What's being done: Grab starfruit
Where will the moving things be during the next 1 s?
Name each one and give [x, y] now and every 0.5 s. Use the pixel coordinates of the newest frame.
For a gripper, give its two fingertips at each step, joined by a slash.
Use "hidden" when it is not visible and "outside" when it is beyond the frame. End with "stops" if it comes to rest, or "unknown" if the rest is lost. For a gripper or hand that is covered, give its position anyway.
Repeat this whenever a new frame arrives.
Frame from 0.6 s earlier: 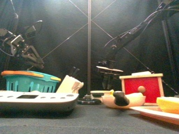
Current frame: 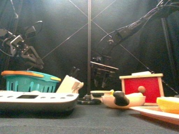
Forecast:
robot's right gripper: [94, 82]/[103, 84] [93, 89]/[104, 90] [94, 94]/[105, 95]

